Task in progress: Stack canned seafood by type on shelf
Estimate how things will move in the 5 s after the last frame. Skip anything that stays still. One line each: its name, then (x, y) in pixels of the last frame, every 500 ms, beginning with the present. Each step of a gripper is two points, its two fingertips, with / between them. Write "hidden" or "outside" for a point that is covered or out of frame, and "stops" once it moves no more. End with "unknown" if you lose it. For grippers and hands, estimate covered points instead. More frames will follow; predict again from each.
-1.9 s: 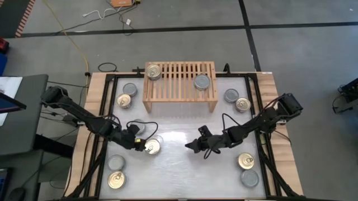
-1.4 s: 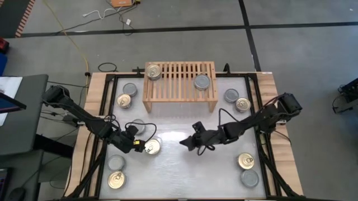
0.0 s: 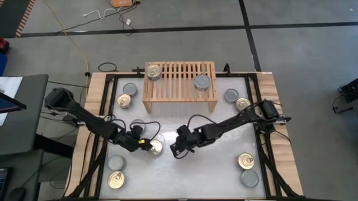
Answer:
gold pull-tab can: (156, 147) (162, 150) (168, 152) (171, 154) (171, 154) (171, 154) (171, 154) (171, 154) (169, 155) stops
robot's left gripper: (149, 145)/(153, 146) (160, 149)/(163, 150) (166, 149)/(170, 150) (165, 149)/(169, 150) (165, 149)/(169, 150) (165, 148)/(169, 149) (165, 148)/(169, 149) (166, 148)/(169, 149) (166, 148)/(170, 149) (158, 143)/(162, 144) (152, 152)/(155, 153)
robot's right gripper: (175, 147)/(179, 145) (187, 150)/(191, 147) (186, 150)/(188, 150) (182, 153)/(184, 152) (180, 150)/(182, 149) (180, 149)/(182, 148) (177, 152)/(180, 151) stops

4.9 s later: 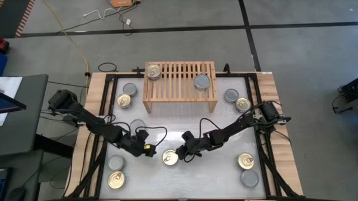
robot's left gripper: (152, 152)/(156, 153) (152, 154)/(156, 155) (160, 161)/(163, 161) (163, 163)/(165, 163) (163, 163)/(165, 163) (163, 161)/(166, 161) (164, 160)/(167, 161) (164, 159)/(168, 160) (163, 161)/(169, 161) (166, 165)/(172, 165) (167, 165)/(174, 164)

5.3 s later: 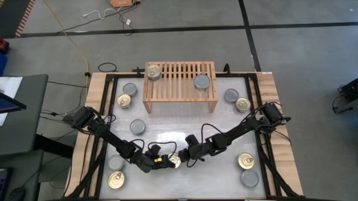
gold pull-tab can: (173, 160) (174, 163) (174, 163) (174, 163) (174, 162) (174, 162) (173, 162) (173, 162) (174, 153) (168, 130) (159, 103)
robot's left gripper: (167, 166)/(174, 165) (163, 164)/(171, 163) (165, 164)/(173, 163) (167, 165)/(175, 164) (169, 162)/(176, 161) (170, 161)/(177, 159) (171, 162)/(177, 160) (172, 161)/(176, 160) (173, 154)/(176, 154) (165, 120)/(167, 120) (145, 86)/(146, 83)
robot's right gripper: (181, 158)/(183, 158) (182, 159)/(183, 159) (182, 159)/(183, 159) (182, 159)/(183, 158) (182, 159)/(183, 159) (180, 159)/(181, 158) (179, 159)/(181, 159) (179, 160)/(181, 159) (197, 149)/(198, 148) (206, 146)/(207, 145) (203, 136)/(204, 135)

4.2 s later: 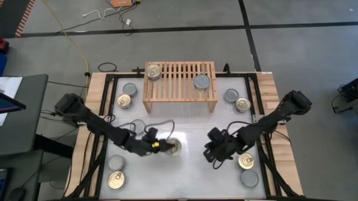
gold pull-tab can: (174, 147) (164, 120) (155, 92) (148, 70) (151, 69) (154, 68) stops
robot's left gripper: (172, 144)/(175, 144) (157, 104)/(158, 102) (144, 81)/(145, 78) (148, 69)/(150, 65) (153, 67)/(156, 64) (153, 67)/(156, 65) (152, 67)/(155, 64) (152, 67)/(155, 64) (153, 69)/(157, 65) stops
robot's right gripper: (205, 146)/(206, 145) (205, 143)/(206, 141) (200, 130)/(202, 129) (198, 121)/(199, 121) stops

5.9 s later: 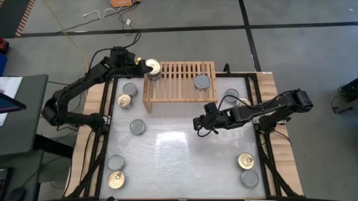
robot's left gripper: (148, 71)/(153, 69) (148, 73)/(153, 70) (147, 73)/(152, 71) (147, 74)/(152, 71) (146, 73)/(151, 70) (145, 74)/(151, 70) (145, 78)/(150, 73) (144, 78)/(149, 74) (140, 75)/(146, 71) (129, 77)/(137, 76) (127, 83)/(136, 85)

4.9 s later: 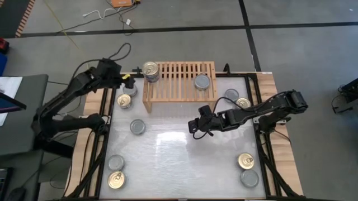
robot's left gripper: (126, 80)/(135, 82) (133, 80)/(142, 82) (135, 75)/(144, 77) (137, 71)/(146, 73) (141, 71)/(149, 72) (138, 68)/(147, 69) (131, 72)/(140, 73) (135, 90)/(144, 91) (143, 117)/(152, 120) (151, 141)/(159, 146) (159, 146)/(164, 153)
robot's right gripper: (191, 123)/(192, 122) (190, 122)/(192, 121) (190, 121)/(191, 120) (190, 119)/(191, 118) (190, 118)/(191, 118) (190, 119)/(191, 118) (190, 119)/(191, 118) (196, 125)/(198, 124) (215, 135)/(217, 134) (222, 147)/(223, 146) (216, 156)/(218, 154)

